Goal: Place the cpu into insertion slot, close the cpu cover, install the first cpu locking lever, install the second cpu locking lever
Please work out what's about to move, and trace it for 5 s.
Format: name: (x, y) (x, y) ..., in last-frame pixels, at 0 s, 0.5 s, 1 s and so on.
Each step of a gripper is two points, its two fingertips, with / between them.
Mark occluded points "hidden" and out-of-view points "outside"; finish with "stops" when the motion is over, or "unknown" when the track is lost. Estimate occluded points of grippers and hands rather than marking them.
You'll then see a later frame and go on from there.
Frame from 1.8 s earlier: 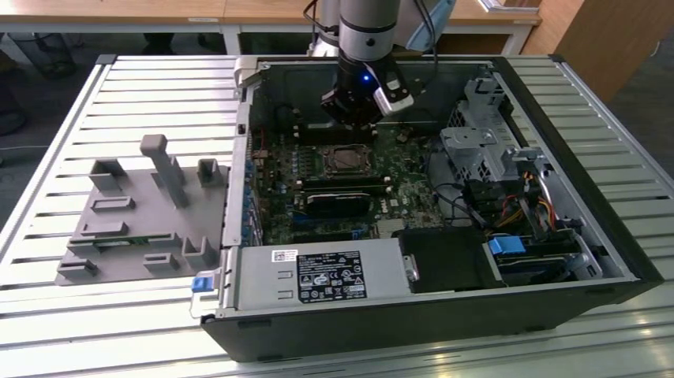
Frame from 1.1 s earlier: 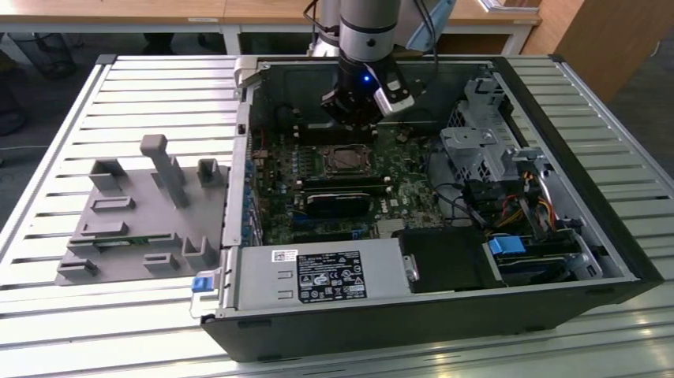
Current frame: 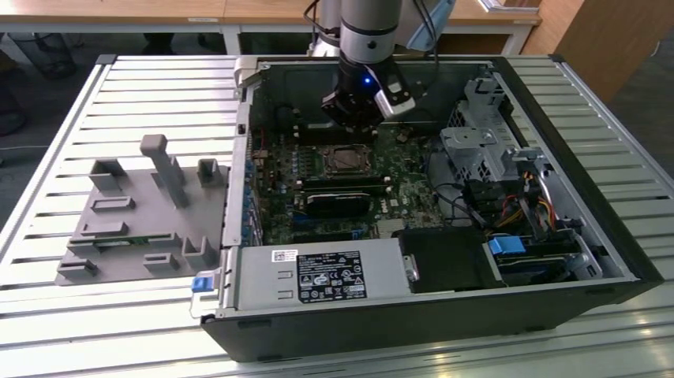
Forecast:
gripper: (356, 146)/(355, 146) (356, 148)/(356, 148) (356, 149)/(356, 149) (357, 144)/(356, 144) (358, 137)/(357, 137) (359, 142)/(358, 142) (360, 149)/(360, 149) (360, 147)/(359, 147) (360, 150)/(359, 150) (360, 154)/(360, 154) (361, 162)/(361, 162)

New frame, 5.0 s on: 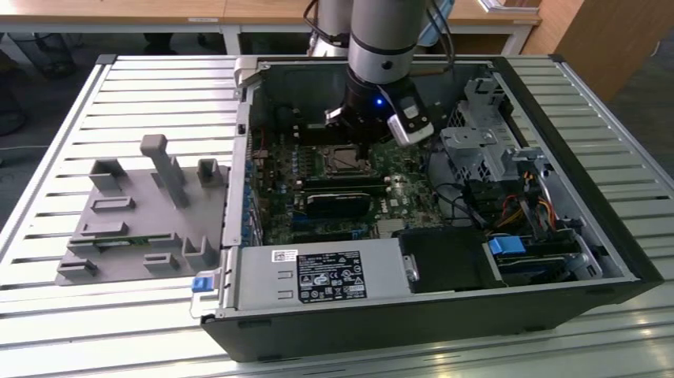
gripper: (361, 162)/(361, 162) (361, 164)/(361, 164) (361, 167)/(360, 167) (354, 169)/(354, 169) (347, 171)/(346, 171) (344, 173)/(344, 173) (343, 175)/(343, 175) (340, 176)/(339, 176) (335, 177)/(334, 177) stops

